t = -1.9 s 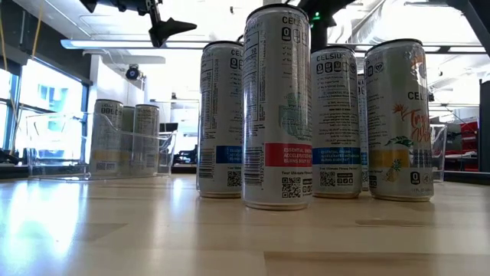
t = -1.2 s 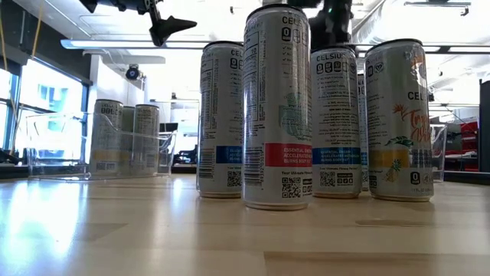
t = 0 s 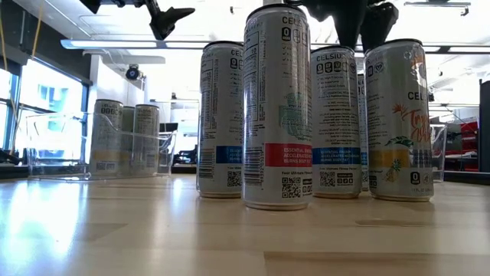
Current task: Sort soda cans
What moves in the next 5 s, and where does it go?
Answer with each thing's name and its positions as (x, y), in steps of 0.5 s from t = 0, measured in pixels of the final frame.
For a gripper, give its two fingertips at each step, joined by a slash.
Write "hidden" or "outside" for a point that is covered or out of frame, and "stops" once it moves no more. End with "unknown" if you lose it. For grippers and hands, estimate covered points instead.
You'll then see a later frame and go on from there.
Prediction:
white Celsius can with blue band: (355, 130) (355, 130) (355, 130) (355, 130) (355, 130) (354, 127) (344, 81) (331, 20) hidden hidden hidden
robot's right gripper: (348, 66)/(369, 72) (350, 85)/(367, 90) (352, 89)/(371, 97) (362, 111)/(381, 117) (352, 117)/(373, 122) (354, 122)/(367, 125) (362, 74)/(370, 80) (311, 36)/(324, 46) (282, 106)/(296, 109) (280, 123)/(294, 125) (276, 122)/(292, 125)

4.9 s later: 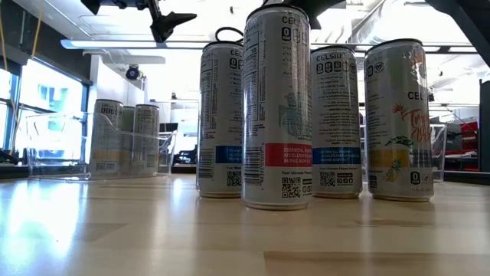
robot's right gripper: (278, 122)/(294, 125) (275, 124)/(293, 128) (273, 133)/(291, 135) (273, 132)/(290, 135) (272, 132)/(296, 136) (257, 105)/(280, 114) (252, 68)/(273, 79) (247, 57)/(266, 69) (240, 31)/(256, 58) outside/(285, 37) outside

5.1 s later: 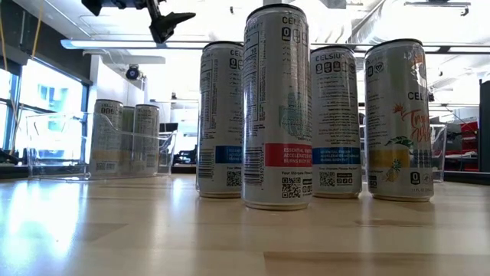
white Celsius can with blue band: (335, 123) (335, 123) (335, 123) (335, 123) (335, 123) (329, 108) (303, 37) (296, 63) (308, 131) (310, 137) (309, 139)
tropical Celsius can with yellow band: (398, 120) (398, 120) (398, 120) (398, 120) (398, 120) (403, 120) (426, 120) stops
robot's right gripper: outside outside/(319, 21) (332, 25)/(325, 65) (328, 52)/(321, 84) (338, 89)/(331, 114) (333, 94)/(330, 108) (300, 16)/(300, 31) (294, 63)/(296, 70) (302, 120)/(305, 123) (305, 120)/(308, 126) (298, 96)/(302, 104)

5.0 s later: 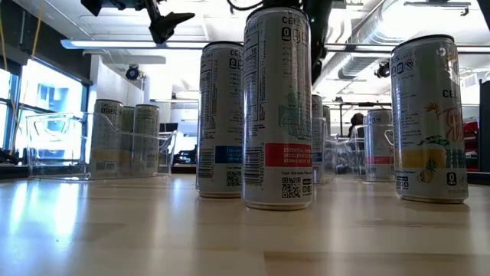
white Celsius can with blue band: (224, 120) (224, 120) (224, 120) (224, 120) (224, 120) (224, 120) (224, 120) (224, 120) (224, 120) (226, 120) (227, 103)
robot's left gripper: (193, 15)/outside (193, 14)/outside (193, 14)/outside (196, 16)/outside outside outside (203, 26)/outside (209, 55)/(195, 21) (236, 72)/(232, 41) (245, 82)/(247, 56) (245, 87)/(247, 73)
robot's right gripper: (298, 96)/(302, 104) (284, 53)/(292, 68) (280, 45)/(288, 61) (278, 27)/(283, 51) outside/(306, 20) outside outside outside outside outside outside

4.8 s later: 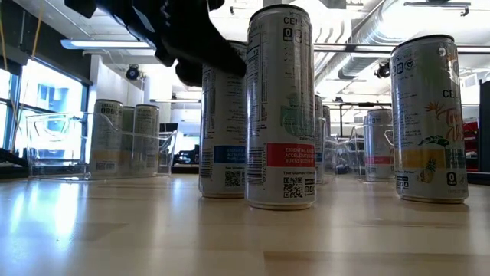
white Celsius can with blue band: (226, 120) (230, 77) (234, 34) (242, 1) (265, 8) (262, 30) (259, 51) (256, 69) hidden hidden hidden
robot's left gripper: (245, 90)/(247, 72) (228, 68)/(228, 50) outside outside (265, 3)/outside (287, 38)/(298, 24) (274, 14)/outside (256, 58)/(260, 47) (262, 95)/(266, 88) (267, 114)/(271, 108) (266, 104)/(271, 96)

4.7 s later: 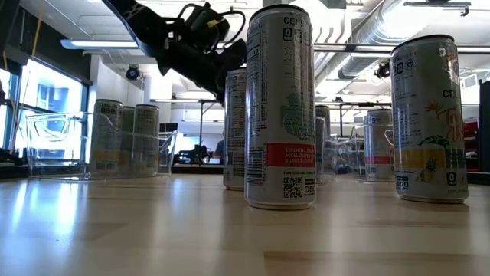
robot's left gripper: (267, 112)/(272, 105) (263, 88)/(268, 79) (249, 51)/(252, 31) (232, 39)/(226, 2) (234, 38)/outside (232, 37)/(216, 2) (219, 41)/(200, 10) (214, 35)/outside (215, 51)/(197, 17) (240, 95)/(234, 80) (257, 104)/(256, 87)

